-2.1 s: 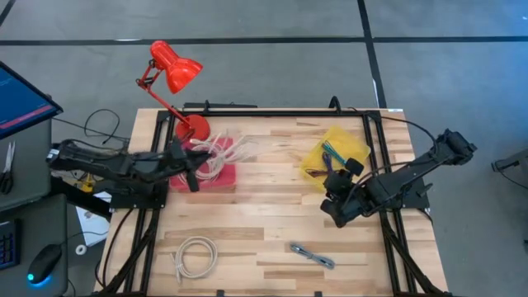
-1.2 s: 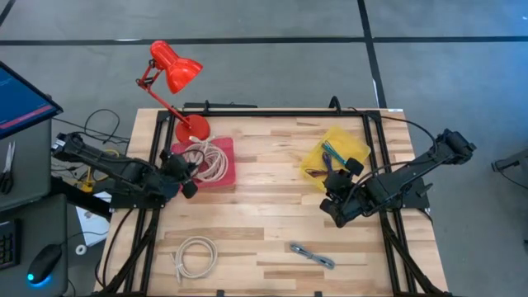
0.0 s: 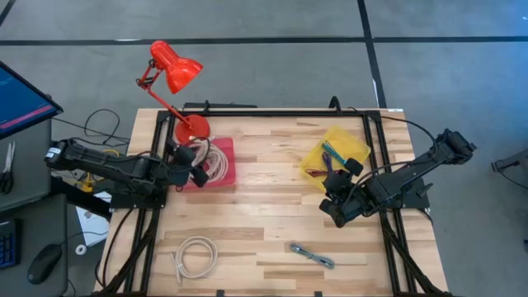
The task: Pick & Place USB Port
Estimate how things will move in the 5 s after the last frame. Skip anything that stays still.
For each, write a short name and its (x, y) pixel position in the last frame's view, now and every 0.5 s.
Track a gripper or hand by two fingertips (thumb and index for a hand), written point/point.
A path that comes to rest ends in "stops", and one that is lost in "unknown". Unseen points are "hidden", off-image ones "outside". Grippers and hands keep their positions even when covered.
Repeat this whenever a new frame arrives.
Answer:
grey bundled USB cable: (313, 256) (313, 256) (313, 256) (313, 256) (313, 256) (313, 256) (313, 255) (314, 253) (319, 234) (329, 189) (332, 165)
robot's left gripper: (200, 147)/(208, 156) (217, 159)/(222, 170) (226, 168)/(227, 177) (226, 169)/(227, 176) (226, 173)/(226, 179) stops
robot's right gripper: (323, 182)/(327, 176) (322, 183)/(326, 176) (322, 183)/(326, 177) (311, 201)/(313, 195) (318, 232)/(322, 221) (323, 255)/(329, 246) (320, 263)/(325, 253) (322, 260)/(322, 259) (324, 245)/(324, 245) (335, 193)/(335, 193) (339, 169)/(339, 169)

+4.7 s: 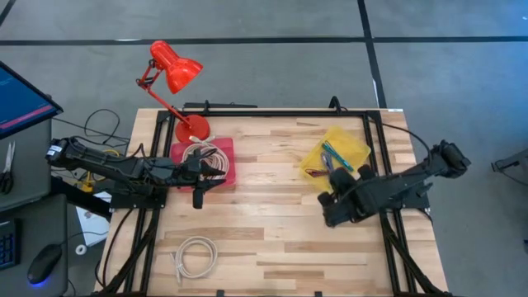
grey bundled USB cable: (333, 172) (332, 160) (330, 161) (327, 166) (325, 169) stops
robot's left gripper: (226, 174)/(226, 180) (226, 174)/(226, 180) (226, 174)/(226, 180) (226, 174)/(226, 180) (226, 174)/(226, 180) (225, 175)/(225, 182) (225, 175)/(225, 182) (225, 177)/(225, 184) (225, 182)/(225, 188) (219, 201)/(219, 201) (206, 218)/(206, 218)
robot's right gripper: (336, 178)/(336, 178) (342, 168)/(342, 168) (334, 170)/(334, 170) (332, 173)/(335, 171) (321, 175)/(325, 171) (318, 170)/(320, 165) (323, 177)/(325, 174) (313, 185)/(314, 182) (301, 191)/(301, 190) stops

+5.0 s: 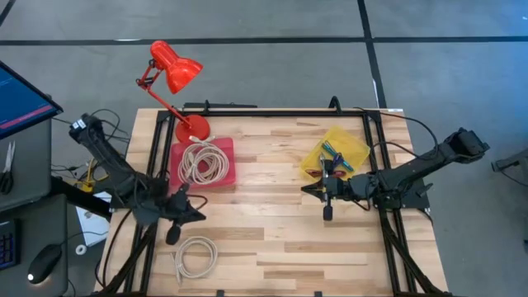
white coiled cable: (196, 257) (196, 257) (196, 257) (196, 257) (196, 257) (199, 254) (206, 247) (214, 223) (215, 167) (210, 153) (206, 153)
robot's left gripper: (206, 218)/(206, 218) (205, 231)/(204, 231) (199, 223)/(200, 230) (190, 233)/(191, 241) (193, 235)/(194, 244) (194, 237)/(194, 243) (196, 240)/(196, 242) (208, 209)/(208, 211) (203, 161)/(204, 162) (196, 144)/(197, 145) (194, 148)/(195, 148)

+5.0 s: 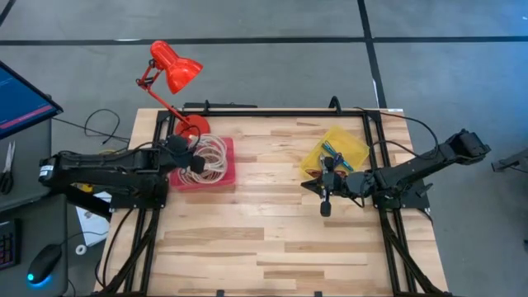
robot's left gripper: (194, 148)/(195, 148) (191, 151)/(194, 153) (199, 147)/(208, 153) (203, 148)/(209, 154) (205, 155)/(210, 161) (218, 160)/(220, 168) (220, 163)/(220, 163) (223, 167)/(223, 168) (223, 183)/(223, 183) (226, 168)/(226, 168) (220, 145)/(220, 146)
robot's right gripper: (301, 186)/(301, 185) (301, 186)/(301, 185) (301, 186)/(301, 185) (301, 186)/(301, 185) (301, 186)/(301, 185) (300, 185)/(300, 185) (310, 176)/(310, 176) (322, 187)/(322, 187) (316, 186)/(316, 186) (307, 167)/(307, 167) (308, 151)/(308, 151)

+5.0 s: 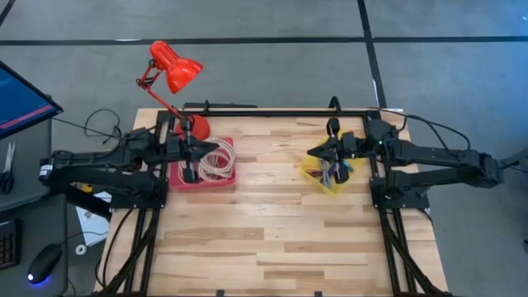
robot's left gripper: (220, 145)/(220, 146) (200, 142)/(200, 143) (182, 145)/(182, 145) (179, 150)/(179, 150) (180, 150)/(180, 150) (190, 156)/(190, 156) (203, 164)/(203, 164) (207, 169)/(207, 170) stops
robot's right gripper: (308, 151)/(308, 151) (319, 151)/(319, 151) (334, 156)/(334, 156) (347, 159)/(347, 159) (354, 162)/(354, 162) (341, 167)/(341, 167) (334, 174)/(334, 174) stops

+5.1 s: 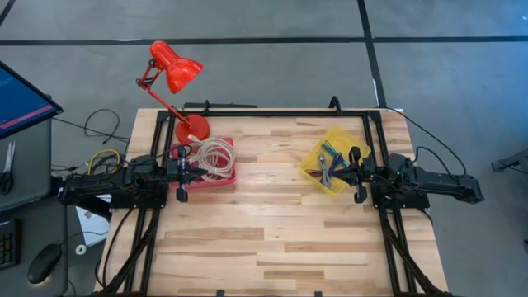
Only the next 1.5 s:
human hand: outside outside (35, 289)/(34, 263) (55, 279)/(48, 252)

